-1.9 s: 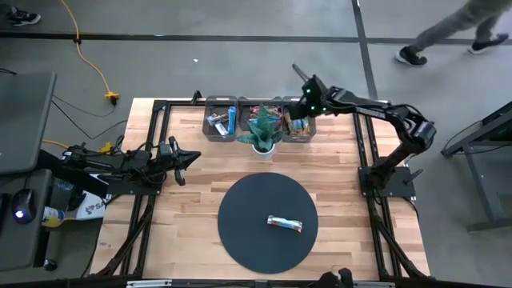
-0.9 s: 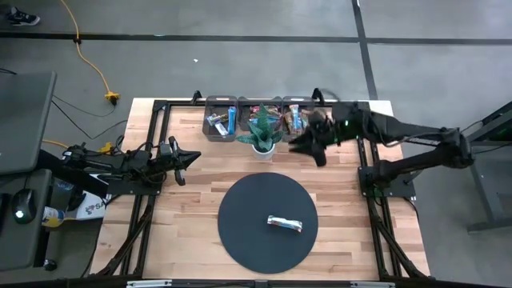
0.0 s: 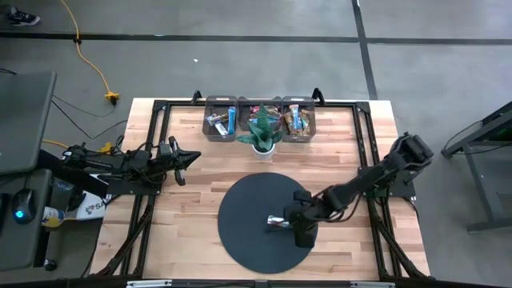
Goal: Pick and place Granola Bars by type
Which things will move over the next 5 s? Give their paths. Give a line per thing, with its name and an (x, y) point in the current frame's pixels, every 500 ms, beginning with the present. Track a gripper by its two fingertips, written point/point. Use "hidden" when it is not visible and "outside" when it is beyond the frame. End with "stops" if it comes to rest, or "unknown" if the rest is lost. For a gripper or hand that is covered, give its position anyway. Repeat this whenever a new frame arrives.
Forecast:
silver and blue granola bar: (285, 223) (285, 223) (285, 223) (284, 223) (283, 222) (285, 226) (285, 228) (272, 216) (256, 200) (271, 129) (296, 90)
right gripper: (282, 214)/(282, 226) (278, 217)/(280, 228) (279, 217)/(281, 229) (279, 218)/(280, 228) (279, 218)/(279, 225) (280, 223)/(280, 228) (281, 224)/(281, 229) (268, 213)/(268, 218) (253, 199)/(253, 204) (267, 132)/(265, 136) (293, 95)/(290, 99)

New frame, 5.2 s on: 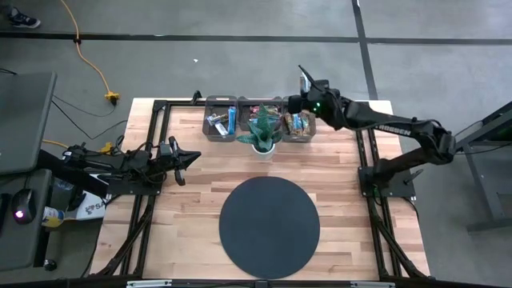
silver and blue granola bar: (305, 86) (300, 110) (298, 122) (300, 121) stops
right gripper: (302, 91)/(300, 95) (299, 110)/(297, 115) (298, 119)/(296, 124) (294, 114)/(293, 124) (292, 106)/(294, 116) (307, 102)/(308, 105) (327, 119)/(327, 120) (351, 123)/(351, 125) (348, 132)/(348, 134) (339, 142)/(339, 144) (334, 147)/(334, 148)

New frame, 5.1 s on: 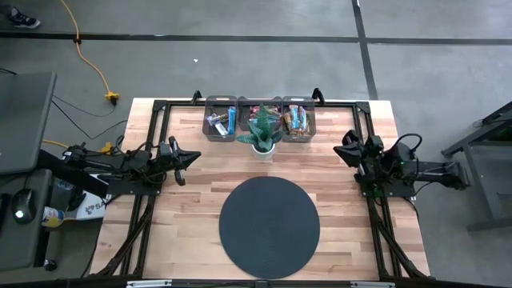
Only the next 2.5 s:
right gripper: (333, 147)/(333, 149) (328, 148)/(328, 150) (320, 153)/(320, 154) (318, 159)/(318, 160) stops

